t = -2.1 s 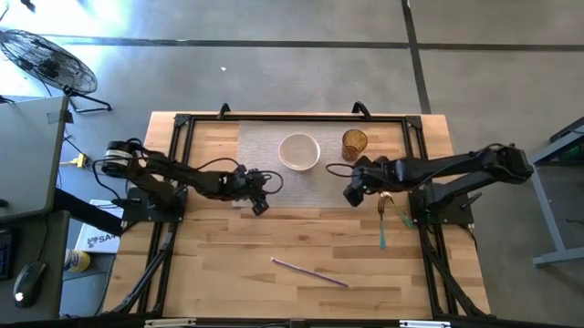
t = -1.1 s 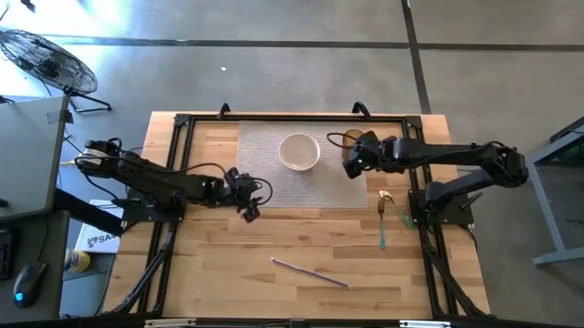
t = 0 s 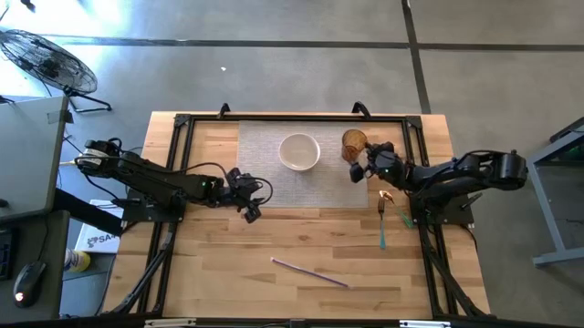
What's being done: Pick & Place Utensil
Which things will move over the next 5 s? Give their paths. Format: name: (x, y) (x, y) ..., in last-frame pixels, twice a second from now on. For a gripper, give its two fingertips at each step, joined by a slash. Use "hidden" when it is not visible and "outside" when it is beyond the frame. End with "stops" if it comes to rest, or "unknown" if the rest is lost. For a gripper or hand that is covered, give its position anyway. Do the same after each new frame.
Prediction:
amber glass: (354, 145) (350, 145) (346, 142) (346, 133) (347, 125) stops
robot's left gripper: (259, 187)/(264, 198) (263, 187)/(268, 199) (263, 188)/(267, 199) (265, 187)/(270, 199) (268, 186)/(273, 198) (272, 175)/(277, 187) (271, 169)/(276, 181) (269, 169)/(273, 181) (257, 162)/(263, 174) stops
robot's right gripper: (346, 157)/(362, 146) (341, 155)/(356, 143) (332, 150)/(347, 139) (330, 136)/(346, 127) (337, 126)/(354, 118) (336, 126)/(352, 119) (335, 130)/(352, 121) (340, 135)/(357, 126) (350, 151)/(367, 140) (357, 186)/(373, 179) (366, 214)/(384, 210)

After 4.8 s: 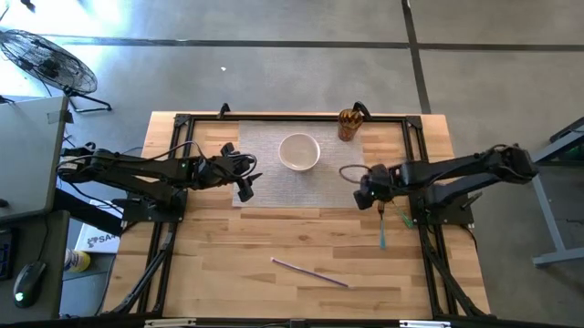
blue-handled fork: (381, 222) (381, 222) (381, 222) (381, 220) (361, 209) (330, 191) (318, 176) (307, 160) (302, 154) (302, 150) (304, 146)
robot's left gripper: (257, 161)/(262, 173) (256, 162)/(261, 174) (255, 165)/(260, 177) (254, 165)/(259, 177) (242, 159)/(248, 170) (240, 159)/(246, 169) (232, 156)/(239, 167) (233, 156)/(240, 166) (232, 156)/(239, 166) (234, 155)/(241, 165) (238, 150)/(245, 161)
robot's right gripper: (362, 200)/(379, 195) (373, 220)/(387, 219) (377, 222)/(380, 222) (378, 221)/(379, 221) (363, 213)/(364, 213) (316, 174)/(316, 173) (305, 156)/(305, 156) (301, 150)/(301, 150) (299, 150)/(300, 150) (300, 153)/(301, 153) (297, 137)/(297, 137)

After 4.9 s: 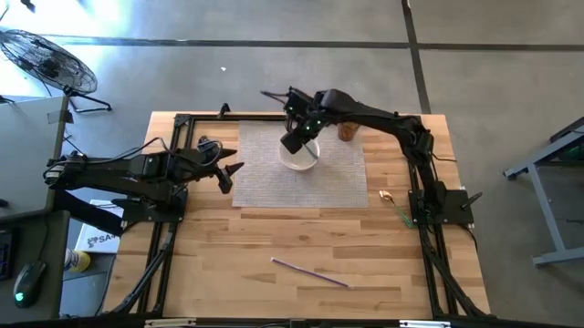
blue-handled fork: (303, 144) (308, 153) (305, 156) stops
robot's right gripper: (298, 140)/(298, 140) (305, 148)/(305, 148) (302, 154)/(302, 154) (297, 158)/(298, 158) (296, 158)/(298, 155) (315, 159)/(321, 150) (350, 189)/(356, 181) (386, 202)/(392, 196) (387, 204)/(396, 198) (385, 201)/(391, 196) (383, 201)/(388, 195)

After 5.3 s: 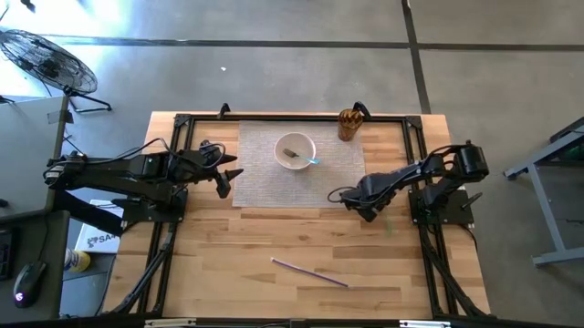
green-handled spoon: (382, 210) (361, 204) (339, 197) (308, 172) (302, 165) (298, 159) (297, 158) (297, 153) (297, 155) stops
robot's right gripper: (382, 199)/(384, 196) (376, 196)/(376, 195) (329, 180)/(329, 180) (295, 155)/(295, 154) (288, 149)/(288, 149) (287, 146)/(287, 146) (288, 145)/(288, 145) (287, 141)/(288, 141) stops

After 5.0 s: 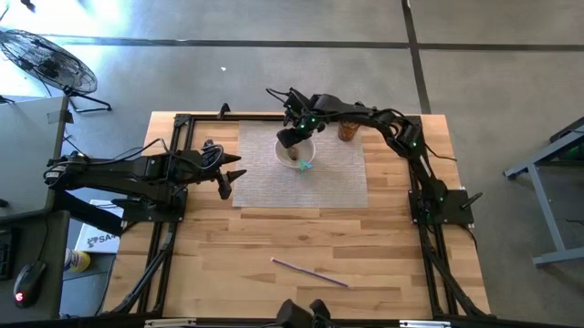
purple straw: (309, 272) (309, 272) (309, 272) (309, 272) (309, 272) (309, 272) (309, 271) (308, 248) (306, 210) (309, 167) (336, 110)
robot's right gripper: (290, 142)/(292, 141) (291, 138)/(293, 136) (289, 174)/(290, 171) (281, 241)/(282, 237) (283, 271)/(284, 267) (287, 268)/(288, 264) (293, 271)/(294, 265) (294, 266)/(294, 266) (289, 228)/(289, 228) (298, 164)/(298, 164) (335, 94)/(335, 93)

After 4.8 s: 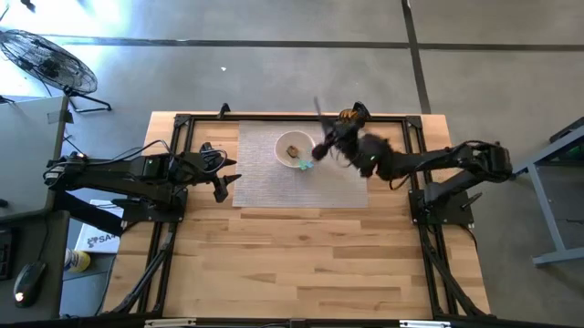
purple straw: (324, 127) (353, 85) (352, 87) (345, 96) (339, 105) stops
robot's left gripper: (237, 162)/(241, 174) (237, 162)/(241, 174) (237, 162)/(241, 174) (237, 162)/(241, 174) (237, 162)/(241, 174) (237, 162)/(241, 174) (237, 162)/(241, 174) (237, 162)/(241, 174) (237, 162)/(241, 174) (237, 162)/(242, 174) (248, 178)/(249, 190)
robot's right gripper: (319, 117)/(319, 117) (352, 76)/(352, 76) (352, 78)/(352, 78) (346, 88)/(348, 87) (344, 88)/(348, 87) (330, 124)/(333, 121) (321, 177)/(321, 173) (326, 189)/(325, 184) (335, 180)/(335, 176) (353, 183)/(353, 178) (358, 195)/(358, 191)

